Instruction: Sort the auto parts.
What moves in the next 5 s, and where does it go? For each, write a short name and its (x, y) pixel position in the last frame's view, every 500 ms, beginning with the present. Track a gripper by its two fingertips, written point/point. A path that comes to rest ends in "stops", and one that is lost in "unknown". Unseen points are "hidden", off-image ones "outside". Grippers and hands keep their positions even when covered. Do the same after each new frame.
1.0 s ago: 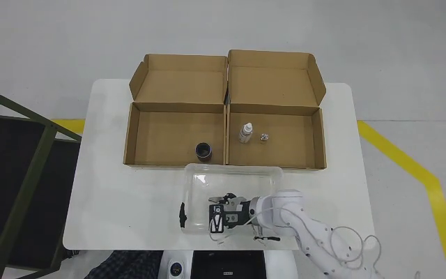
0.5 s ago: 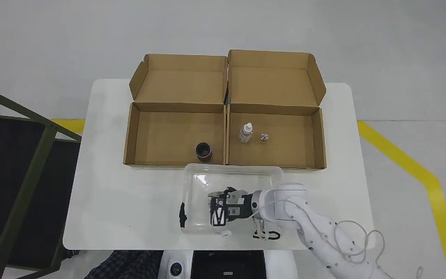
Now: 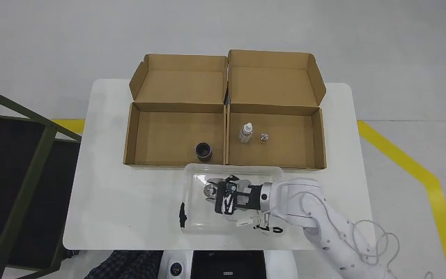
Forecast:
silver metal cylindrical part: (210, 190) (209, 176) (219, 155) (233, 139) (235, 136) (223, 134) (209, 133) (209, 131) hidden hidden hidden
robot's right gripper: (207, 197)/(209, 185) (204, 183)/(208, 169) (214, 160)/(219, 146) (231, 143)/(237, 130) (233, 139)/(239, 128) (215, 139)/(222, 128) (200, 136)/(207, 127) (199, 129)/(206, 121) (201, 126)/(208, 118) (201, 130)/(208, 121) (196, 131)/(206, 117)

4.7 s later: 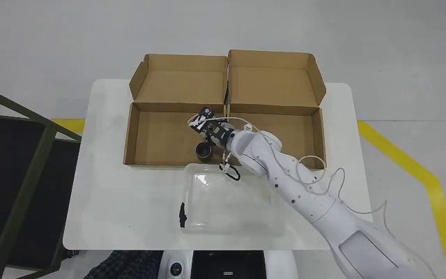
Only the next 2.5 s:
robot's right gripper: (199, 133)/(210, 119) (191, 130)/(202, 114) (195, 140)/(212, 116) (239, 156)/(274, 116) (287, 163)/(331, 130) (316, 177)/(363, 149)

